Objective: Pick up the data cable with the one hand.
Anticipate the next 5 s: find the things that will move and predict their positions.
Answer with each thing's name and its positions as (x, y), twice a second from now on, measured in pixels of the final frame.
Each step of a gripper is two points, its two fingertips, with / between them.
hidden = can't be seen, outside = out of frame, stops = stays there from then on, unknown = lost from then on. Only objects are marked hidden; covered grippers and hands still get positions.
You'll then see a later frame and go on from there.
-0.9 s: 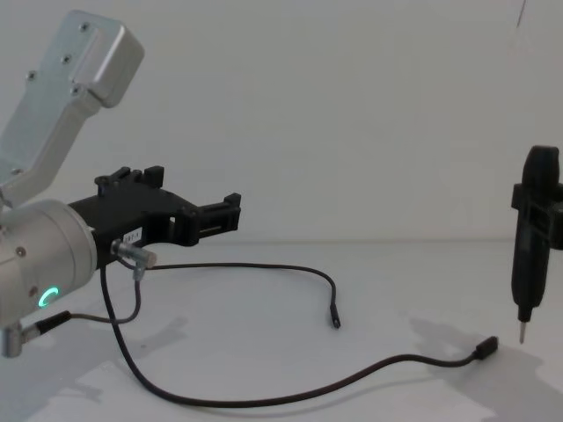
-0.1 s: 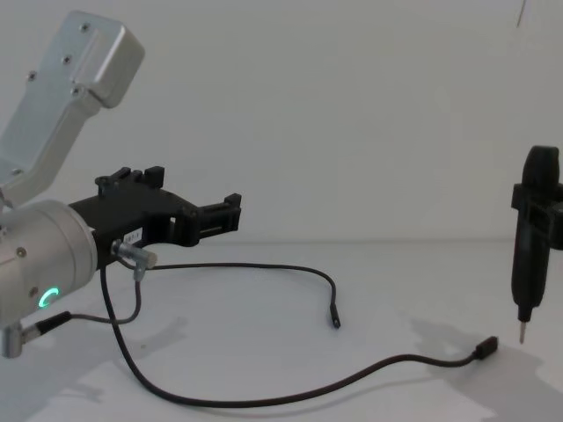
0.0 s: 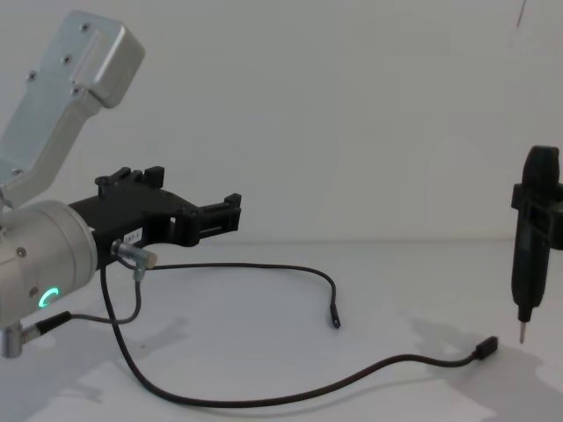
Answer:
left gripper: (235, 212)/(156, 180) (238, 214)/(159, 181) (261, 219)/(186, 186) (303, 231)/(234, 200) (356, 254)/(289, 227) (400, 298)/(333, 267) (429, 334)/(366, 298) (456, 359)/(400, 322) (466, 382)/(416, 345) (464, 384)/(426, 350) (447, 376)/(427, 355)

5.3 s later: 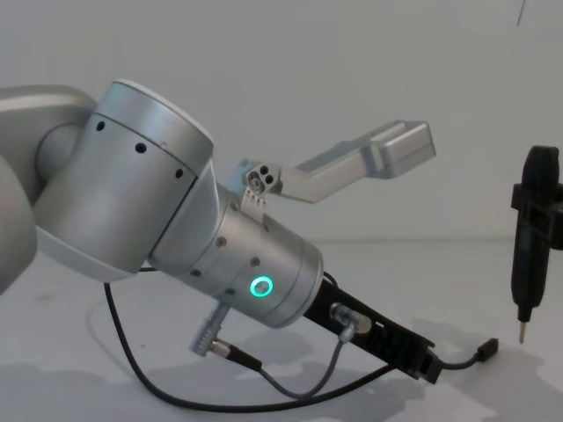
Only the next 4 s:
black data cable: (265, 345) (259, 335) (254, 324) (248, 310) (245, 303) stops
black test pen: (533, 237) (529, 185) (523, 136) (512, 105) (500, 102) (489, 109) (486, 111) stops
left gripper: (437, 371)/(428, 358) (426, 349)/(418, 337) (415, 322)/(407, 312) (401, 279)/(393, 270) (395, 261)/(388, 252) (393, 257)/(386, 248) stops
right gripper: (552, 225)/(518, 197) (549, 170)/(515, 145) (543, 119)/(511, 97) (532, 87)/(502, 65) (519, 84)/(490, 63) (509, 90)/(480, 70) (505, 91)/(477, 71) stops

